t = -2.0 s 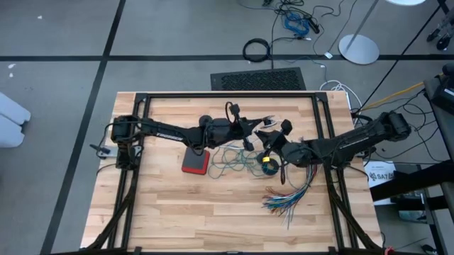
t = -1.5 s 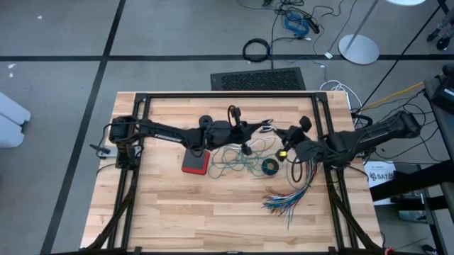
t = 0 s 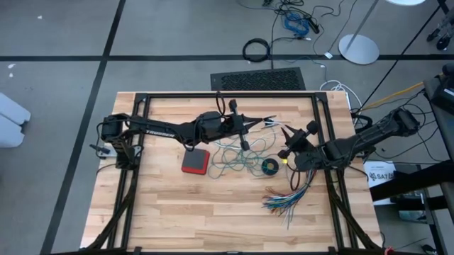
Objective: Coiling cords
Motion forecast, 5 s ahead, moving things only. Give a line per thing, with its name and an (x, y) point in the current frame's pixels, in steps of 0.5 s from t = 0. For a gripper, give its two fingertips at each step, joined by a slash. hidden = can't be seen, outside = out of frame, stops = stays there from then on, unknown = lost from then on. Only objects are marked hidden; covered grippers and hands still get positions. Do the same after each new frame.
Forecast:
white cord: (251, 136) (252, 137) (252, 137) (250, 136) (249, 135) (250, 135) (249, 135) (249, 136) (250, 136) (252, 137) (261, 140)
robot's right gripper: (283, 127)/(285, 125) (283, 130)/(285, 128) (283, 128)/(285, 126) (280, 127)/(280, 127) (260, 127)/(260, 127) (257, 128)/(257, 128) (258, 132)/(258, 132) (268, 128)/(268, 128) (278, 129)/(278, 129) (270, 127)/(270, 127) (288, 121)/(288, 121)

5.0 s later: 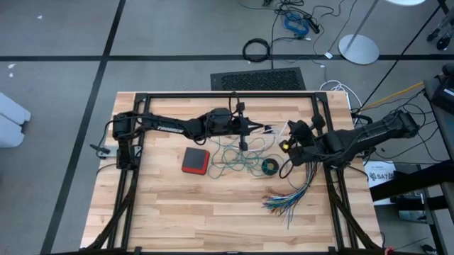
black spool: (268, 130) (272, 118) (272, 115) (269, 115) (269, 115) (268, 115) (266, 119) (266, 123) (267, 124) stops
robot's left gripper: (263, 124)/(263, 124) (265, 114)/(265, 114) (264, 112)/(264, 112) (262, 112)/(262, 112) (262, 114)/(262, 114) (261, 115)/(261, 115) (259, 117)/(259, 117) (259, 122)/(259, 122) (260, 122)/(260, 122) (263, 121)/(263, 121) (264, 119)/(264, 119)
robot's right gripper: (288, 121)/(288, 121) (280, 124)/(280, 124) (274, 122)/(274, 122) (275, 119)/(275, 119) (274, 117)/(274, 117) (275, 115)/(275, 115) (275, 114)/(275, 114) (279, 117)/(279, 117) (284, 119)/(284, 119) (283, 121)/(284, 121) (285, 126)/(286, 125)

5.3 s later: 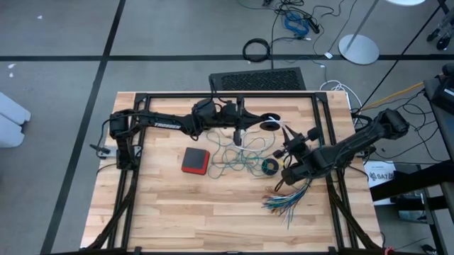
black spool: (270, 122) (270, 124) (270, 126) (270, 125) (270, 123) (270, 126) (270, 127) (270, 128) (270, 131) (270, 135) (270, 136)
white cord: (258, 137) (259, 142) (256, 145) (255, 144) (255, 143) (256, 144) (256, 144) (255, 144) (253, 146) (254, 148) (255, 149)
robot's left gripper: (264, 118)/(264, 118) (263, 119)/(263, 119) (264, 121)/(264, 121) (264, 121)/(264, 121) (264, 121)/(264, 121) (264, 122)/(264, 122) (263, 122)/(263, 122) (264, 126)/(264, 126) (263, 126)/(263, 126) (264, 130)/(264, 130) (263, 131)/(263, 131)
robot's right gripper: (283, 127)/(285, 126) (273, 146)/(274, 144) (264, 155)/(265, 153) (273, 155)/(274, 153) (268, 163)/(269, 161) (260, 161)/(259, 159) (271, 162)/(266, 158) (272, 150)/(267, 146) (257, 154)/(257, 154) (250, 142)/(250, 142) (260, 166)/(258, 162)

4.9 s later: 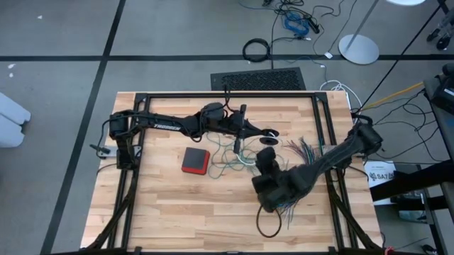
black spool: (270, 137) (271, 135) (272, 137) (269, 132) (266, 126) (263, 121) (261, 123) (260, 124) (260, 135) stops
white cord: (255, 149) (255, 149) (255, 149) (256, 147) (257, 144) (258, 141) (261, 140) (263, 138) (257, 141) (255, 135) (257, 139)
robot's left gripper: (263, 132)/(263, 132) (264, 129)/(264, 129) (266, 131)/(266, 131) (263, 116)/(263, 116) (257, 112)/(257, 112) (256, 116)/(256, 116) (255, 118)/(255, 118) (252, 118)/(252, 118) (254, 128)/(254, 128) (258, 126)/(258, 126) (259, 129)/(259, 129)
robot's right gripper: (258, 164)/(257, 162) (266, 156)/(262, 152) (269, 152)/(271, 145) (265, 159)/(263, 154) (266, 152)/(261, 149) (269, 144)/(265, 140) (270, 141)/(270, 141) (259, 143)/(259, 143) (252, 146)/(252, 146) (246, 141)/(246, 141) (251, 143)/(251, 143)

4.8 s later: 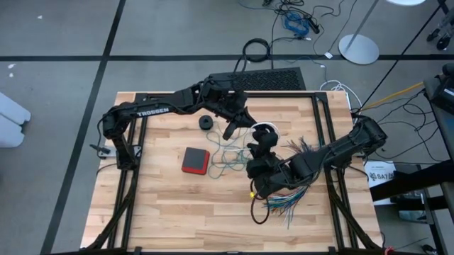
black spool: (262, 134) (265, 139) (262, 142) (260, 139) (257, 137) (259, 138) (262, 135) (265, 128) (267, 118) (281, 108) (284, 119)
white cord: (256, 137) (259, 140) (261, 142) (261, 141) (260, 140) (262, 140) (261, 142) (259, 141) (259, 137) (265, 132) (266, 135)
robot's left gripper: (259, 127)/(259, 127) (261, 131)/(261, 131) (258, 135)/(258, 135) (254, 130)/(254, 130) (252, 127)/(252, 127) (256, 131)/(256, 131) (257, 125)/(257, 125) (259, 127)/(259, 127) (261, 110)/(261, 110) (273, 102)/(273, 102) (276, 116)/(276, 116)
robot's right gripper: (249, 143)/(249, 143) (253, 142)/(253, 142) (262, 140)/(262, 140) (268, 140)/(268, 140) (273, 141)/(273, 141) (264, 141)/(264, 141) (259, 143)/(259, 143) (253, 142)/(253, 142) (256, 143)/(256, 143) (259, 141)/(259, 141) (259, 140)/(259, 140)

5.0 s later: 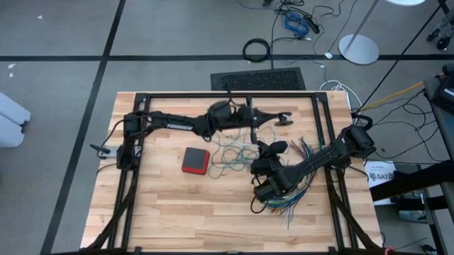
black spool: (284, 119) (285, 127) (286, 131) (286, 135) (286, 135) (284, 137) (281, 142) (279, 143) (279, 145) (277, 147) (277, 150)
white cord: (266, 135) (270, 146) (267, 151) (261, 155) (262, 155) (255, 156) (250, 156) (248, 157) (245, 155) (248, 153) (256, 156)
robot's left gripper: (276, 116)/(276, 116) (276, 123)/(276, 123) (278, 129)/(278, 129) (279, 133)/(279, 133) (278, 133)/(278, 133) (277, 132)/(277, 132) (275, 137)/(275, 137) (274, 138)/(274, 138) (275, 141)/(275, 141) (275, 146)/(275, 146) (273, 153)/(273, 153)
robot's right gripper: (259, 140)/(259, 140) (259, 149)/(259, 149) (258, 155)/(258, 155) (249, 157)/(249, 157) (243, 160)/(243, 160) (239, 157)/(239, 157) (236, 156)/(236, 156) (233, 158)/(233, 158) (231, 150)/(231, 150) (235, 140)/(235, 140) (233, 136)/(233, 136)

